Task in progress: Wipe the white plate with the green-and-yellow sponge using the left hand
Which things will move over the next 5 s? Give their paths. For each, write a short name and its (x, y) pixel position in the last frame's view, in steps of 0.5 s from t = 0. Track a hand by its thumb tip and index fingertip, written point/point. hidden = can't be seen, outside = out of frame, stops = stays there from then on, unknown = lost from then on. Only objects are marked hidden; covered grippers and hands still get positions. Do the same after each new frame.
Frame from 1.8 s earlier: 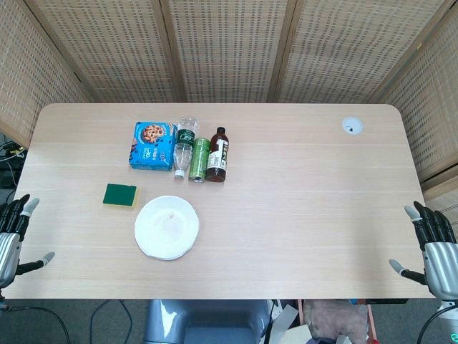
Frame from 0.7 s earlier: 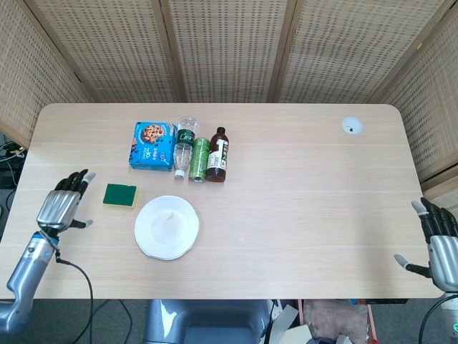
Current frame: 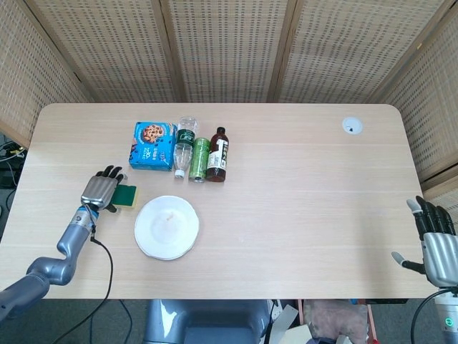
green-and-yellow sponge: (120, 195) (120, 195) (125, 194) (154, 208) (176, 220) (175, 219) (177, 214) (178, 213) (176, 213) (168, 208) (170, 212)
left robot hand: (118, 211)/(125, 176) (123, 210)/(130, 180) (128, 208)/(136, 180) (153, 221)/(165, 195) (175, 232)/(186, 206) (177, 229)/(183, 204) (180, 226)/(186, 200) (180, 224)/(186, 198) (179, 225)/(185, 199) (171, 220)/(176, 194) (173, 223)/(178, 198)

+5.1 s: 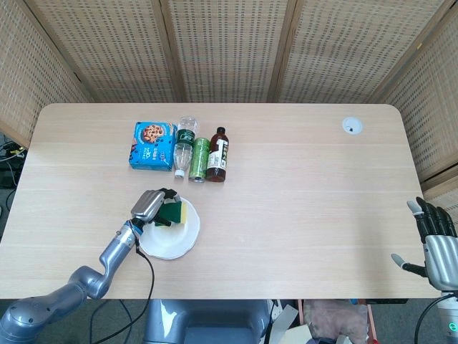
green-and-yellow sponge: (171, 213) (177, 207) (183, 212) (179, 210) (178, 211) (175, 209) (172, 209) (173, 209) (172, 215) (177, 218) (154, 196)
left robot hand: (174, 224)/(179, 199) (180, 219)/(186, 193) (186, 223)/(192, 198) (183, 221)/(189, 196) (181, 221)/(187, 196) (178, 220)/(184, 195) (176, 220)/(181, 195) (175, 220)/(183, 196) (171, 227)/(185, 203) (176, 229)/(190, 206) (155, 209)/(165, 183)

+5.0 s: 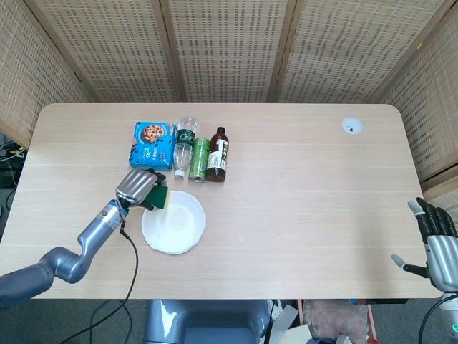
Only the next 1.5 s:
green-and-yellow sponge: (154, 196) (114, 190) (117, 192) (117, 192)
left robot hand: (155, 209)/(165, 183) (119, 201)/(123, 176) (120, 206)/(123, 162) (103, 196)/(99, 148)

